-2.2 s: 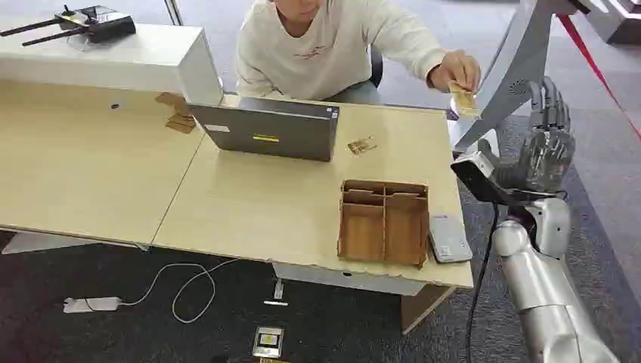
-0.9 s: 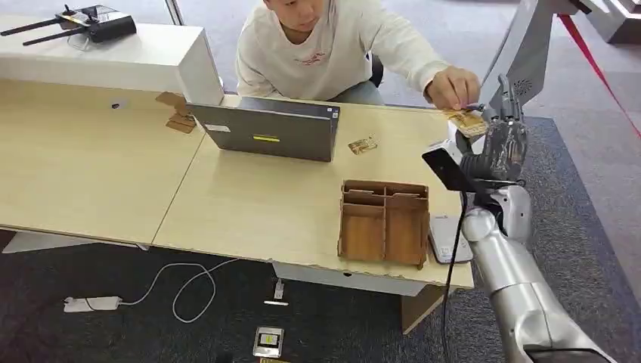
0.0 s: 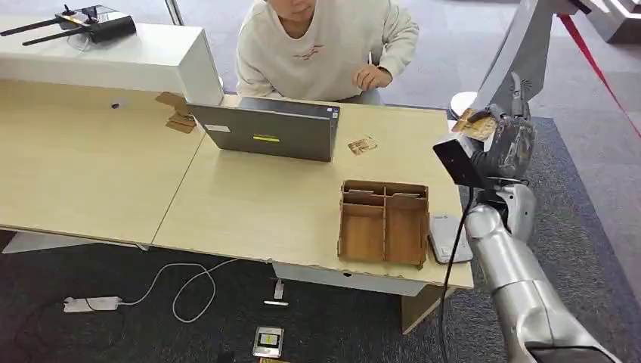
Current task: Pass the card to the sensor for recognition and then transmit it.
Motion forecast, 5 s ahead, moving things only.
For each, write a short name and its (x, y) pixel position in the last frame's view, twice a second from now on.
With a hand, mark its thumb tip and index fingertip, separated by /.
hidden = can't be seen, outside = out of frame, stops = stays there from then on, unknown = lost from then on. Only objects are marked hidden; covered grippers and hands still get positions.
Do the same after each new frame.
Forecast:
yellow printed card: (475, 125) (498, 150) (522, 174) (496, 193) (458, 212) (465, 214) (466, 219) (468, 224) (461, 230) (452, 233) (447, 234)
right robot hand: (466, 133)/(471, 118) (489, 155)/(490, 142) (511, 177)/(510, 166) (486, 196)/(484, 186) (450, 215)/(448, 205) (456, 217)/(452, 206) (458, 222)/(455, 211) (461, 227)/(458, 217) (454, 233)/(452, 223) (445, 235)/(443, 225) (440, 235)/(438, 225)

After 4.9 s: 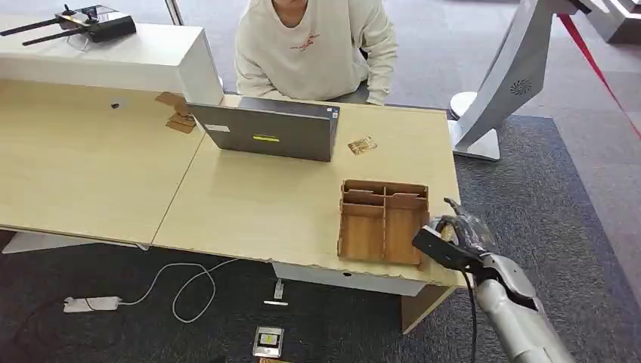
yellow printed card: (447, 234) (449, 235) (468, 236) (473, 239) (487, 211) (501, 183) (483, 162) (443, 145) (404, 129) (381, 126) (371, 132)
right robot hand: (440, 235)/(438, 225) (442, 236)/(440, 226) (462, 238)/(461, 228) (466, 241)/(465, 231) (480, 213)/(478, 202) (494, 185)/(491, 174) (482, 166)/(482, 146) (452, 154)/(458, 119) (423, 141)/(434, 92) (421, 135)/(443, 79) (439, 134)/(475, 75)
human hand on the right: outside outside outside outside outside (389, 70)/(394, 79) (387, 79)/(393, 87) (384, 93)/(391, 99) (381, 107)/(390, 111) (366, 105)/(374, 110) (342, 93)/(347, 99)

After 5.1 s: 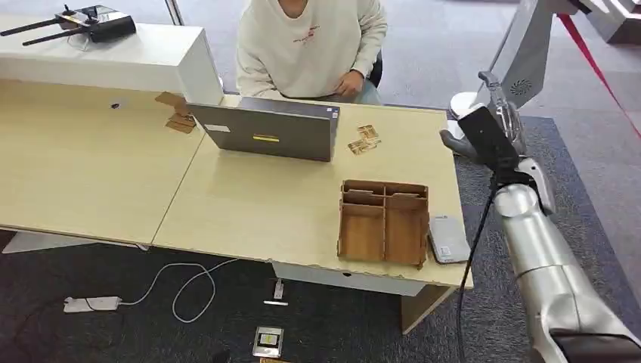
right robot hand: (443, 133)/(481, 74) (452, 175)/(486, 122) (447, 191)/(477, 138) (425, 213)/(446, 161) (410, 221)/(427, 168) (404, 215)/(422, 164) (389, 217)/(409, 167) (378, 218)/(397, 168) (378, 210)/(396, 160) (388, 202)/(404, 152) (392, 209)/(407, 162)

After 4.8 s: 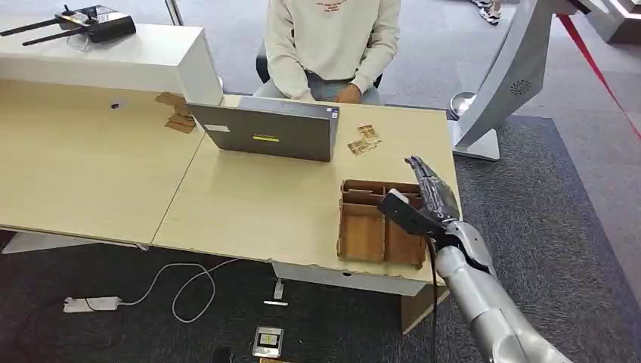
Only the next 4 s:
thin pale card: hidden (405, 197) (405, 196) (410, 190) (421, 169) (405, 161) (388, 153) (379, 148) hidden
right robot hand: (390, 208)/(406, 159) (395, 211)/(410, 165) (401, 205)/(404, 182) (408, 196)/(408, 184) (418, 176)/(416, 163) (402, 168)/(401, 154) (386, 159)/(386, 146) (377, 153)/(379, 127) (378, 151)/(385, 94)
human hand on the right: (335, 99)/(340, 105) (335, 99)/(340, 105) (335, 99)/(340, 105) (335, 99)/(340, 105) (337, 101)/(342, 108) (348, 118)/(355, 124) (359, 134)/(367, 141) (369, 145)/(378, 152) (376, 148)/(385, 156)

